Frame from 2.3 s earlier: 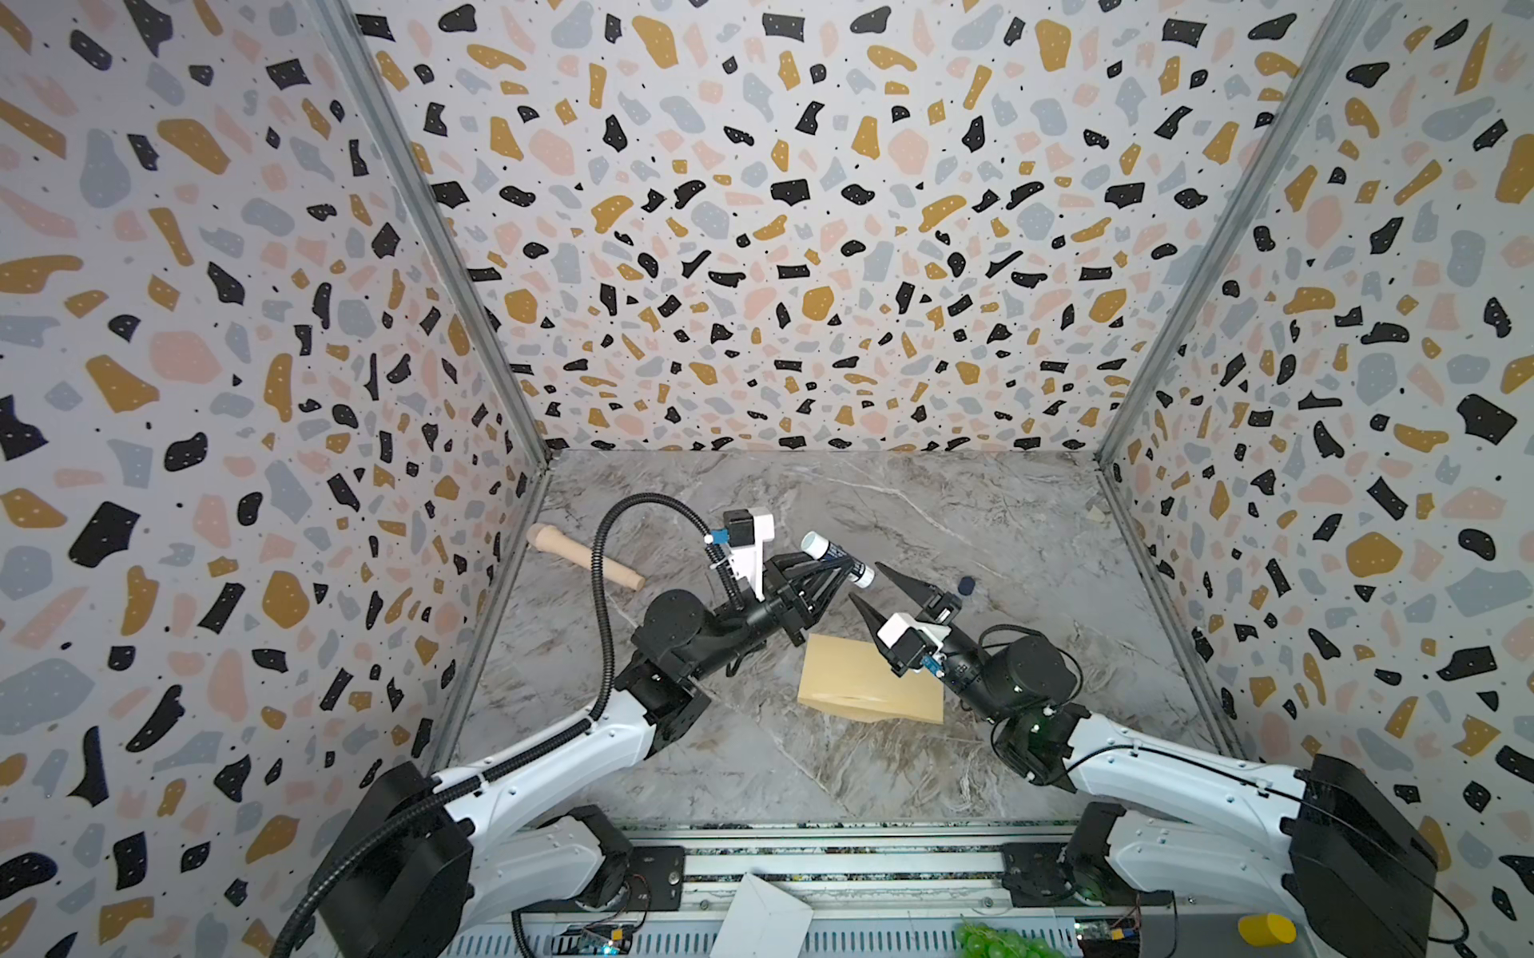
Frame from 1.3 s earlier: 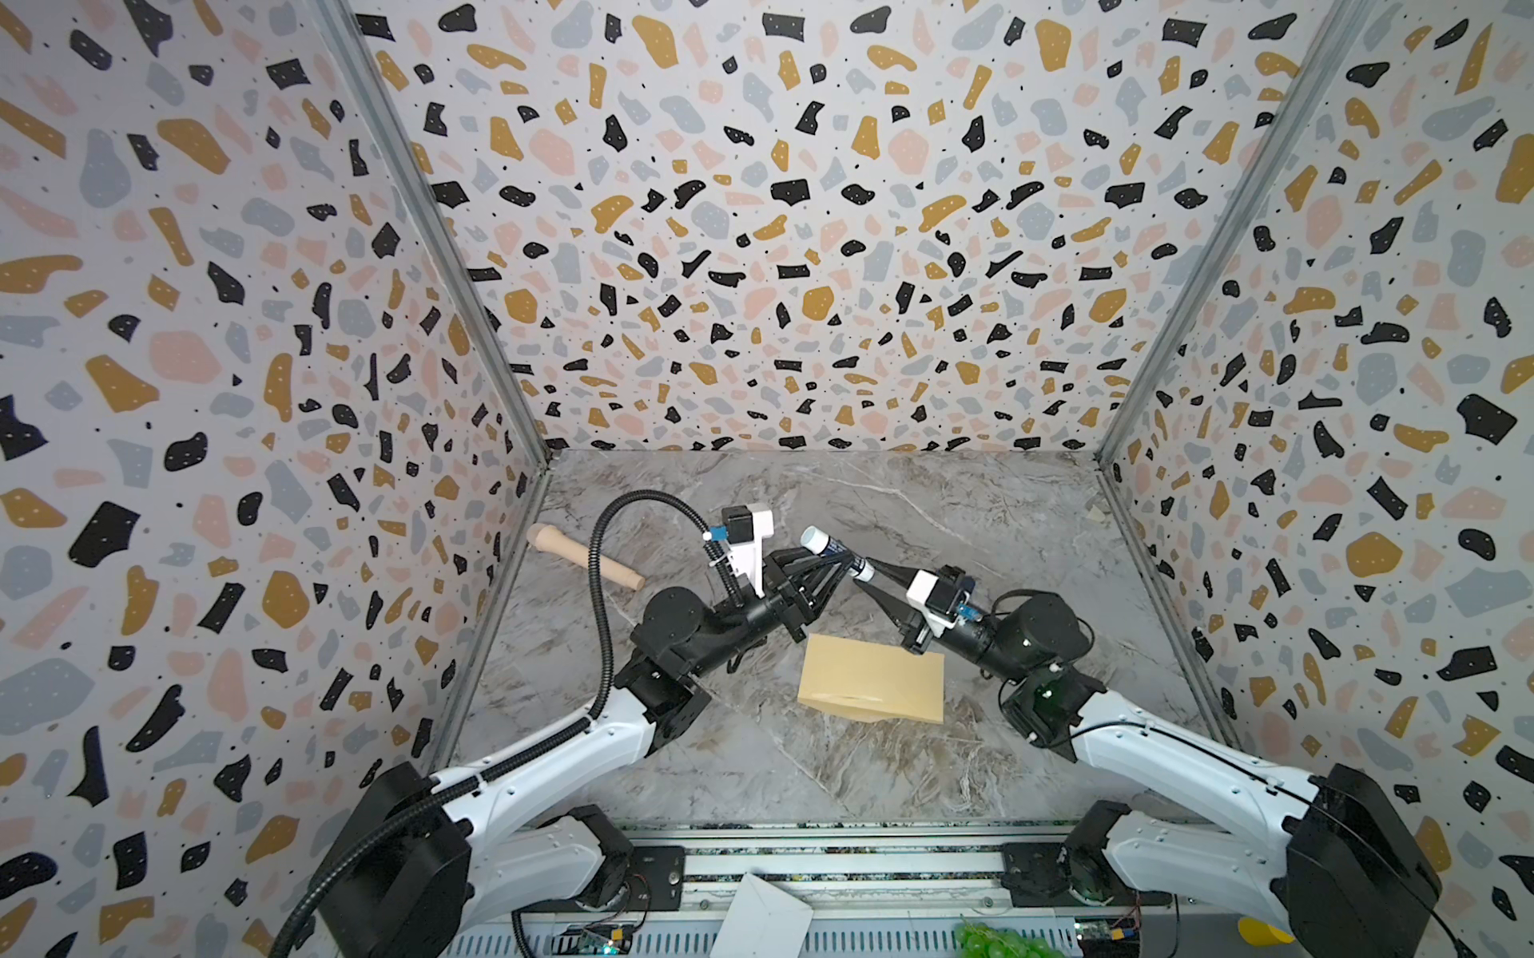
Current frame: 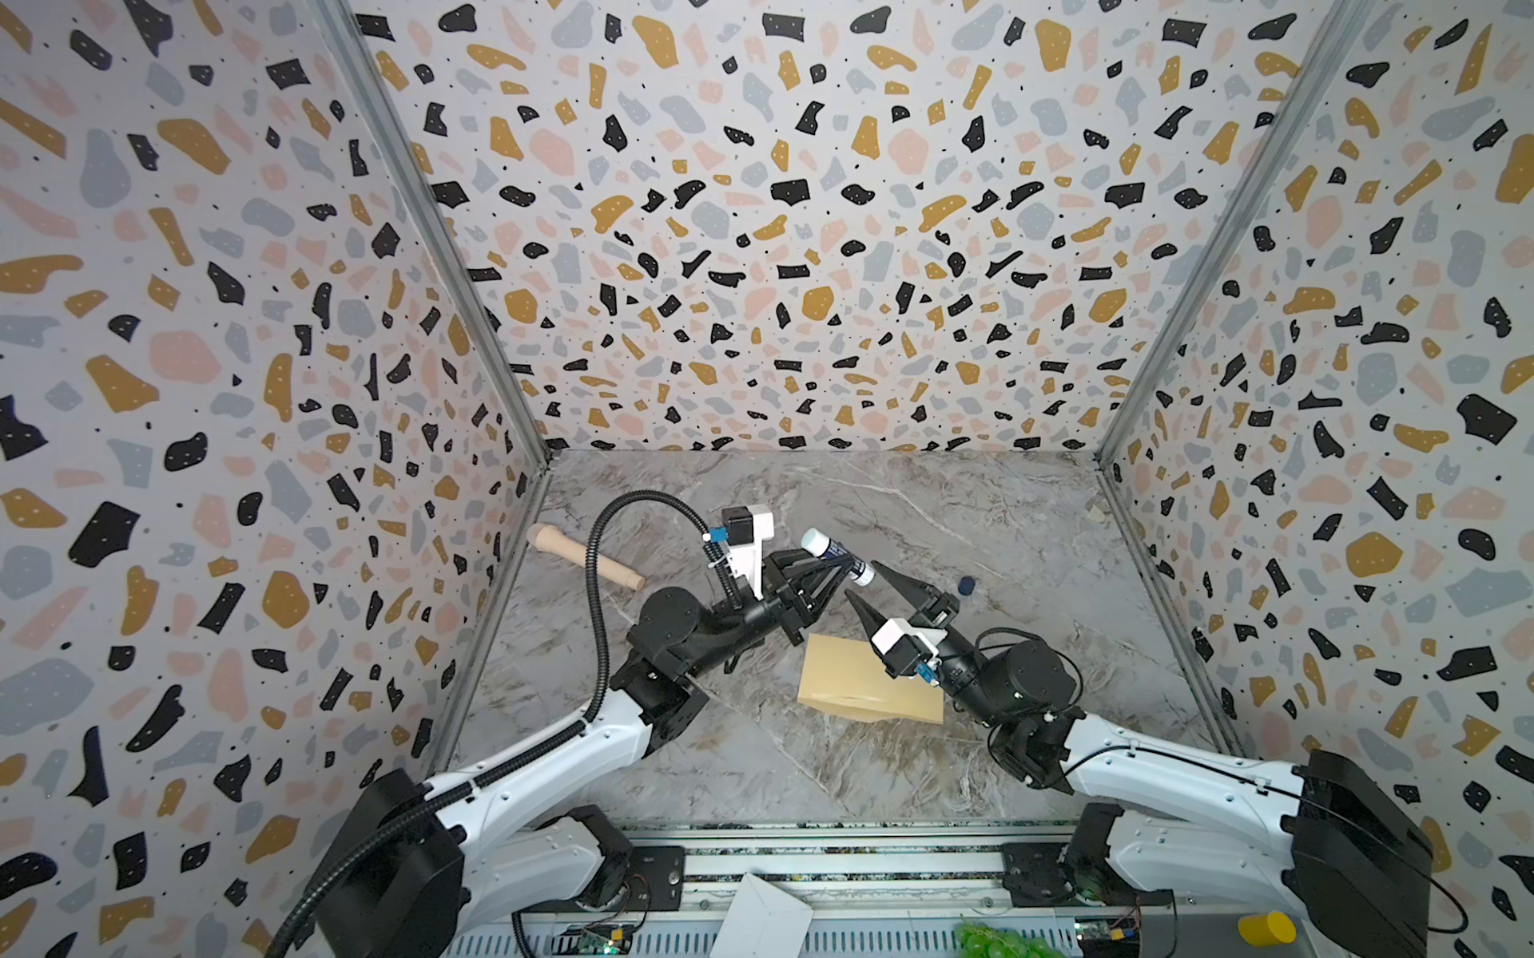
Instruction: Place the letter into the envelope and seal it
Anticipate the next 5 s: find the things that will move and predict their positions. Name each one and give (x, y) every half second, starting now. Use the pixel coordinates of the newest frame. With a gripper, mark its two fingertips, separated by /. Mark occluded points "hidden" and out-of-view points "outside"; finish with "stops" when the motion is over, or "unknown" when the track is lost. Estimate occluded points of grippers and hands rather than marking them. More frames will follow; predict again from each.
robot's right gripper: (853, 587)/(877, 562) (858, 579)/(870, 567) (865, 573)/(866, 560) (850, 605)/(870, 564) (854, 575)/(866, 562) (869, 581)/(872, 566) (872, 582)/(870, 570) (864, 599)/(887, 561) (861, 593)/(880, 567) (862, 585)/(872, 570) (871, 560)/(872, 554)

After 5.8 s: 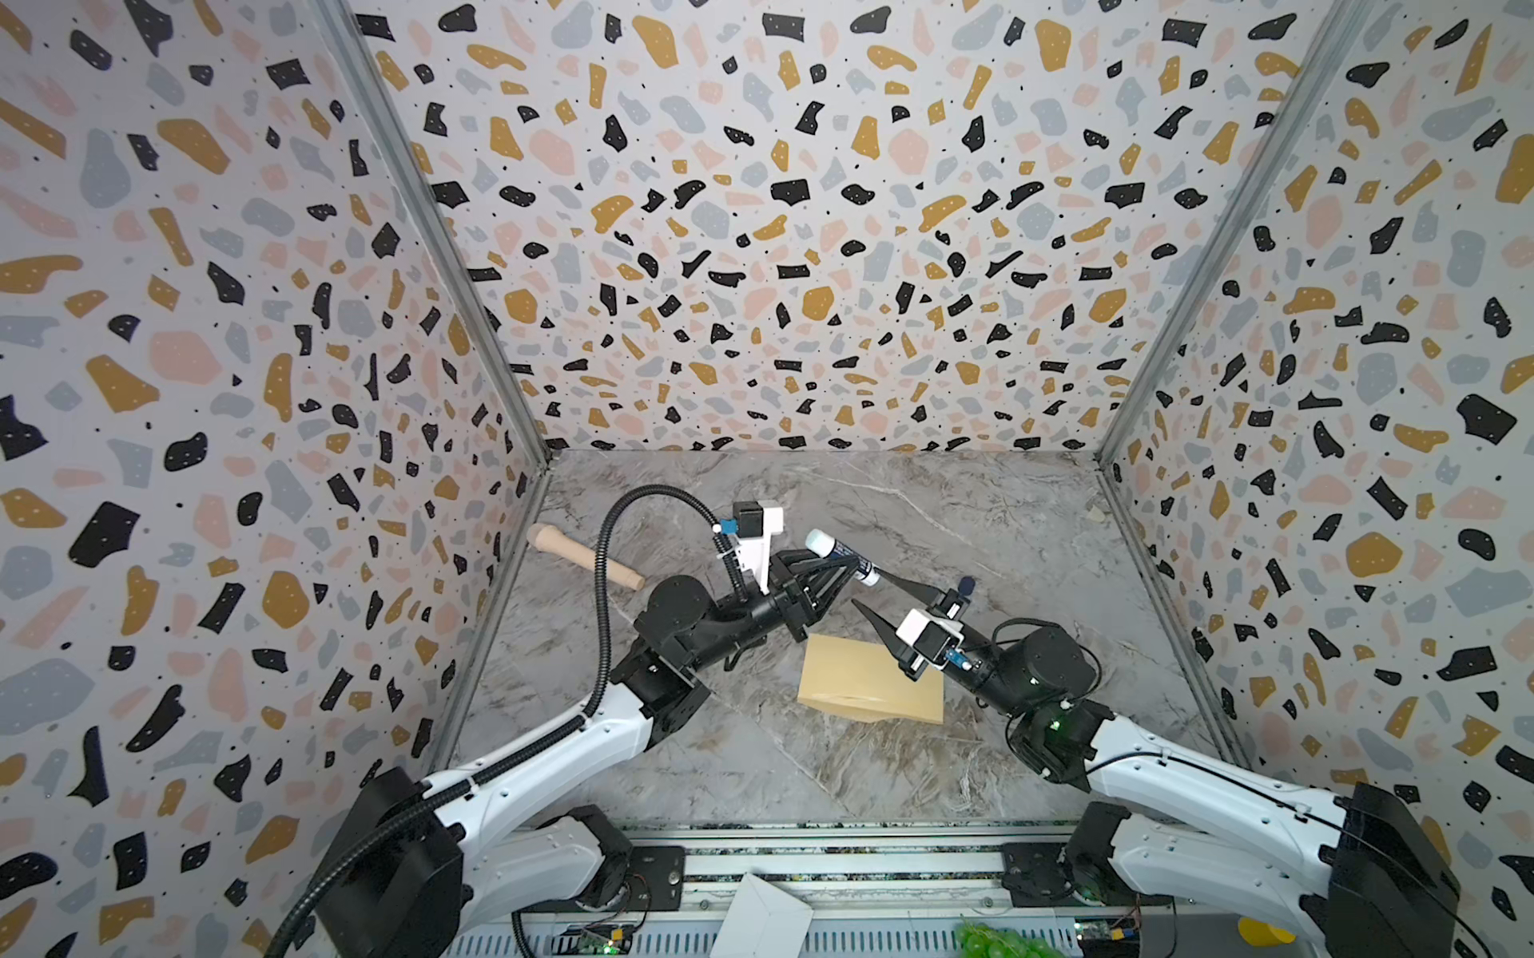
glue stick: (841, 558) (843, 560) (848, 559) (848, 556) (856, 556) (859, 556) (860, 556) (869, 551) (912, 525) (958, 569) (976, 588)
robot's left gripper: (850, 554)/(856, 561) (851, 556)/(858, 562) (854, 554)/(860, 561) (854, 551)/(859, 556) (863, 555)/(867, 556) (867, 556)/(870, 556) (868, 558)/(871, 558) (868, 558)/(871, 558) (820, 535)/(860, 557) (847, 604)/(881, 643) (874, 676)/(892, 721)
robot's right gripper: (859, 596)/(879, 569) (866, 577)/(879, 563) (874, 580)/(881, 563) (889, 608)/(910, 570) (880, 596)/(905, 564) (872, 584)/(891, 560) (867, 578)/(884, 558) (868, 575)/(881, 559) (915, 543)/(930, 530) (943, 565)/(957, 559) (975, 589)/(990, 584)

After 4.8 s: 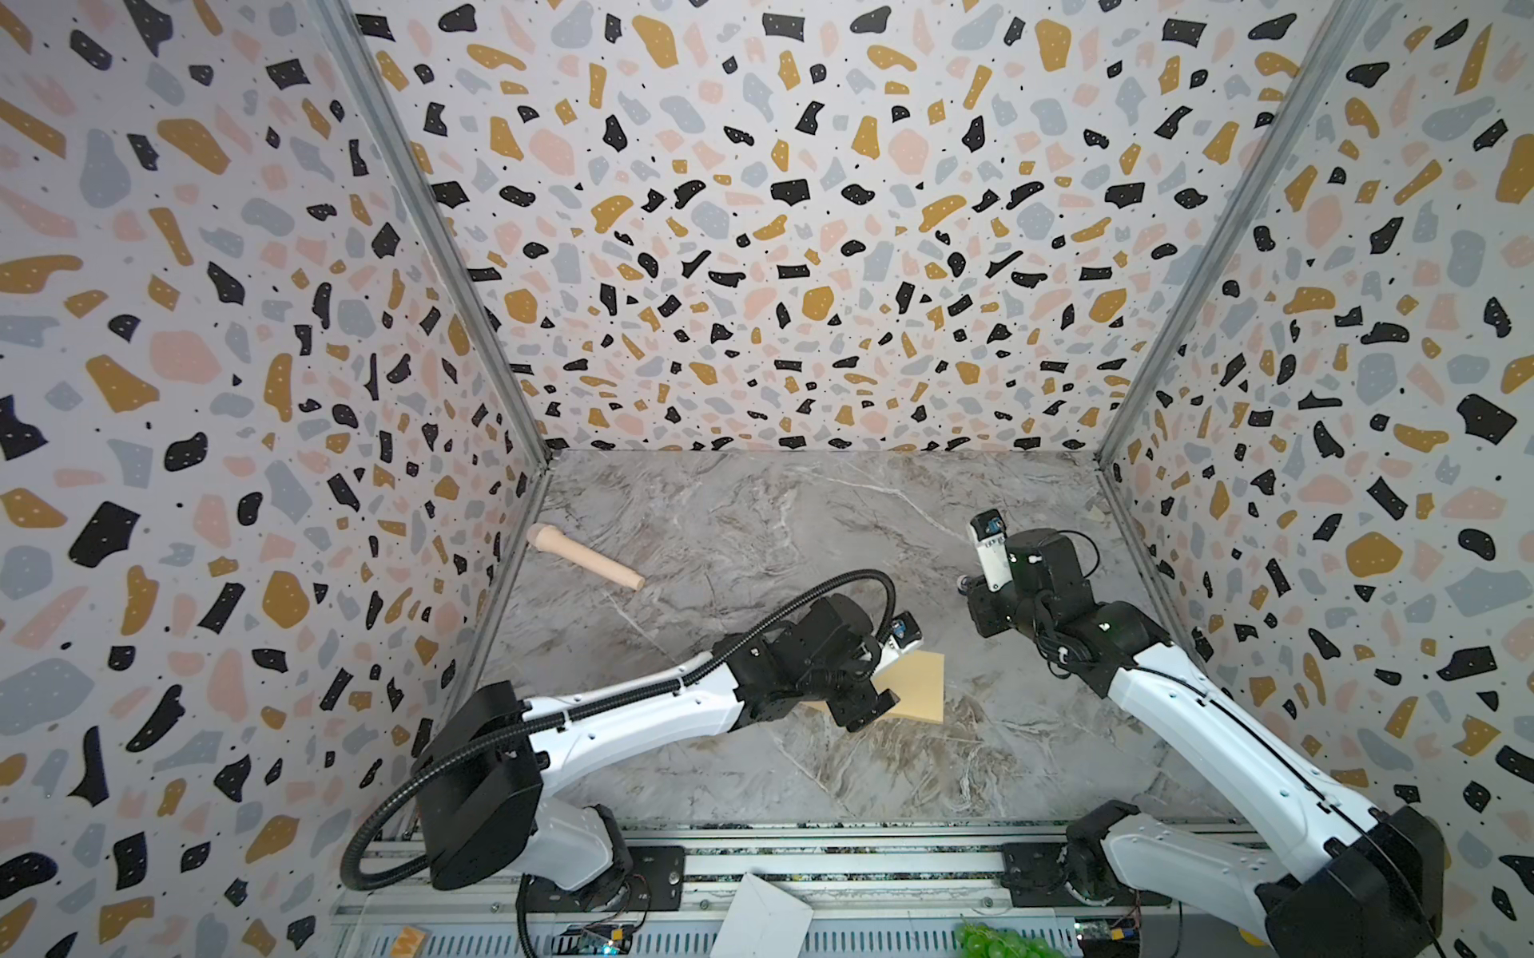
glue stick: (973, 587) (978, 588) (979, 591) (978, 593) (969, 597) (964, 599) (952, 603) (911, 625) hidden hidden hidden
robot's left gripper: (868, 652)/(893, 699) (871, 690)/(884, 728) (879, 707)/(880, 708) (883, 683)/(897, 711) (884, 666)/(887, 670) (885, 722)/(886, 723) (889, 703)/(889, 704) (828, 659)/(829, 659) (826, 675)/(827, 676) (818, 685)/(820, 686) (817, 688)/(818, 689)
robot's right gripper: (969, 583)/(984, 578) (983, 583)/(999, 578) (978, 588)/(992, 583) (974, 592)/(988, 587) (963, 592)/(977, 587) (956, 595)/(970, 590) (951, 603)/(964, 597) (892, 625)/(904, 617) (862, 641)/(873, 633) (847, 651)/(858, 642) (842, 658)/(853, 649)

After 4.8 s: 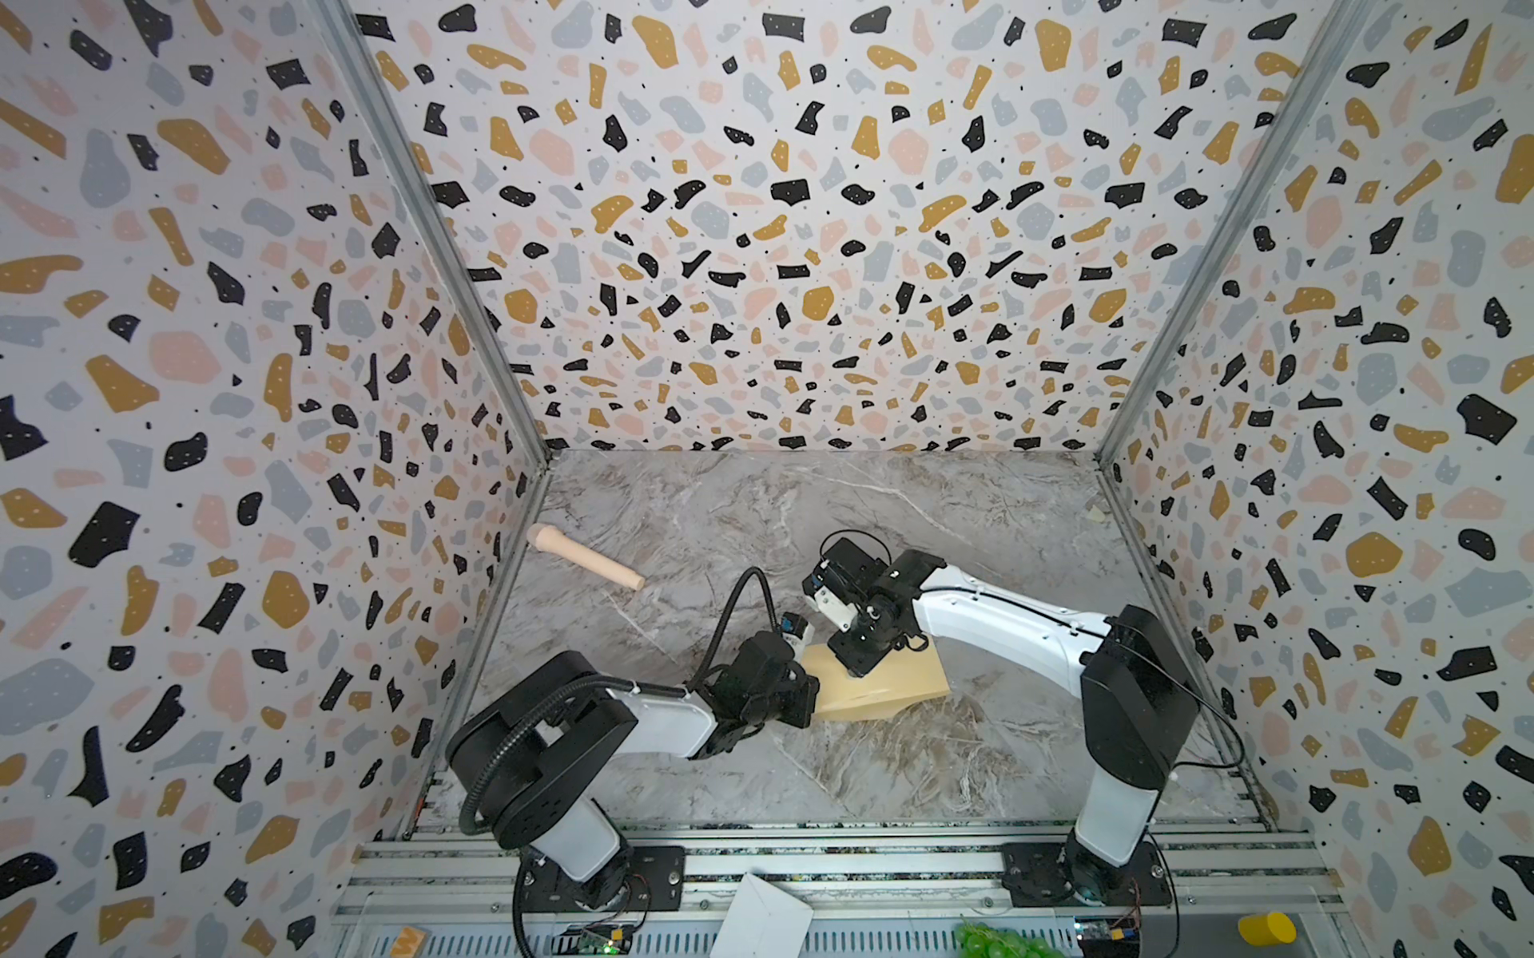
tan envelope: (875, 675) (878, 675) (886, 675) (897, 673) (906, 673) (892, 661) stops
robot's left gripper: (817, 689)/(818, 689) (818, 687)/(819, 687) (817, 685)/(818, 686) (816, 685)/(817, 686) (821, 680)/(822, 680) (843, 659)/(844, 659) (837, 681)/(838, 682) stops
robot's right gripper: (843, 657)/(853, 648) (843, 658)/(853, 649) (848, 657)/(859, 648) (871, 655)/(882, 646) (887, 651)/(898, 643) (873, 638)/(884, 630) (864, 644)/(875, 636) (858, 655)/(869, 647) (860, 652)/(871, 644) (883, 646)/(894, 639) (904, 641)/(916, 634)

